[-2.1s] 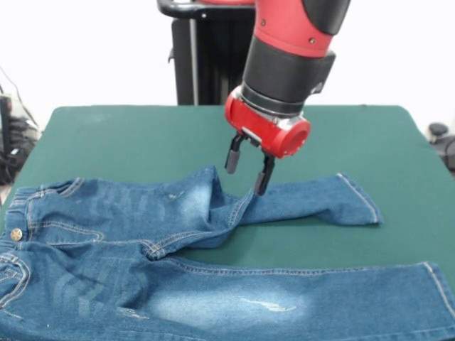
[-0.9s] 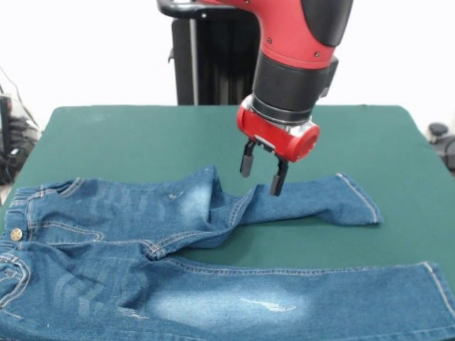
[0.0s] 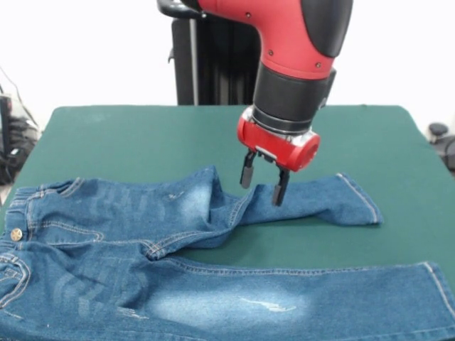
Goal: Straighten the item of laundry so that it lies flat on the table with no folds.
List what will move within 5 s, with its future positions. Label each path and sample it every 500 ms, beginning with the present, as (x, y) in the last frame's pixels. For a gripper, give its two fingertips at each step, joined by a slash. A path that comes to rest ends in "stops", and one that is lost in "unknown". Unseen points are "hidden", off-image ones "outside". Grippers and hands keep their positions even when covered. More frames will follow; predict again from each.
gripper: (273, 205)/(250, 191) (269, 209)/(247, 195) (267, 216)/(244, 203) (262, 215)/(241, 201) (259, 212)/(239, 199) (258, 211)/(238, 198) (258, 212)/(238, 199) (251, 208)/(247, 205) (252, 208)/(252, 208) (256, 209)/(256, 209) (262, 210)/(262, 210)

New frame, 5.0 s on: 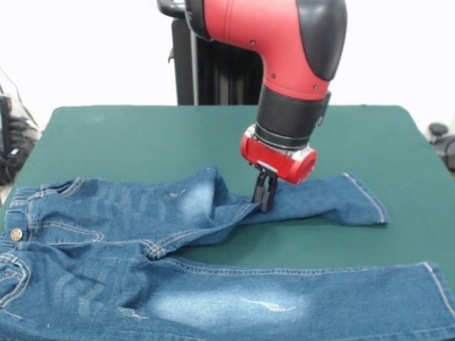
gripper: (263, 210)/(263, 210) (271, 213)/(271, 213) (275, 221)/(275, 221) (277, 230)/(277, 230) (283, 242)/(283, 242) (288, 253)/(288, 253) (285, 254)/(285, 254) (279, 255)/(279, 255) (281, 241)/(276, 235) (295, 234)/(275, 216) (303, 228)/(282, 211)

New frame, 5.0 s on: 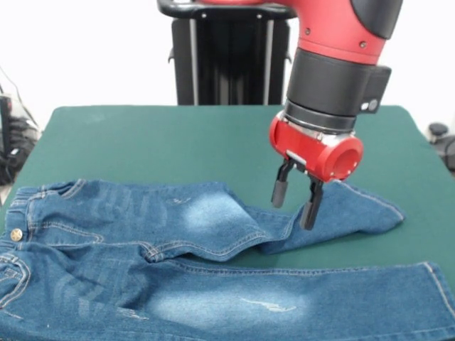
gripper: (303, 228)/(282, 211) (310, 227)/(291, 211) (310, 222)/(291, 208) (314, 213)/(295, 199) (302, 222)/(283, 210) (297, 226)/(278, 216) (321, 222)/(301, 213) (332, 220)/(312, 210) (337, 219)/(316, 210) (337, 215)/(316, 206) (333, 204)/(312, 196)

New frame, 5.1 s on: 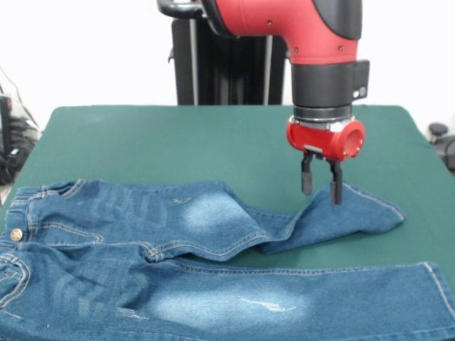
gripper: (333, 204)/(312, 196) (328, 206)/(308, 198) (325, 208)/(306, 199) (328, 210)/(309, 201) (328, 212)/(310, 203) (329, 213)/(310, 204) (319, 207)/(319, 207) (319, 207)/(319, 207) (320, 208)/(320, 208) (330, 215)/(330, 215) (331, 223)/(331, 223)

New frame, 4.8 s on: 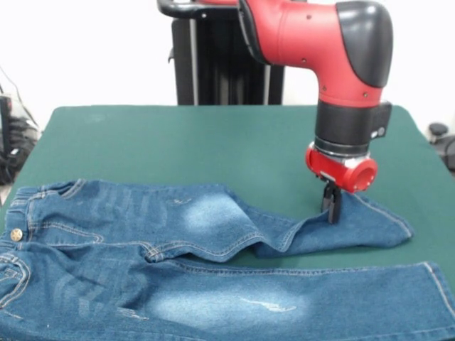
gripper: (330, 222)/(330, 222) (330, 223)/(330, 223) (330, 216)/(330, 216) (335, 205)/(335, 205) (341, 197)/(341, 197) (343, 195)/(343, 195) (344, 193)/(344, 193) (346, 187)/(346, 187) (353, 181)/(353, 181) (358, 185)/(358, 185) (359, 187)/(359, 187)

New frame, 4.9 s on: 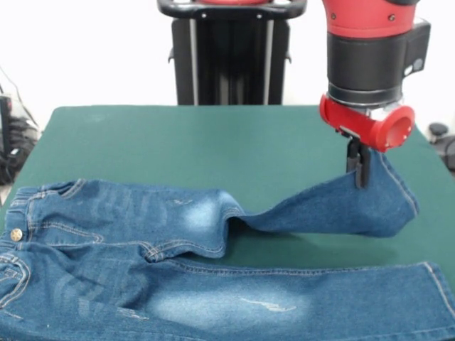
gripper: (358, 186)/(358, 186) (359, 185)/(359, 185) (363, 163)/(363, 163) (345, 161)/(345, 161) (347, 163)/(347, 163) (361, 167)/(361, 167) (365, 185)/(365, 185) (369, 204)/(369, 204) (371, 215)/(371, 215) (365, 220)/(363, 216) (371, 233)/(357, 206)

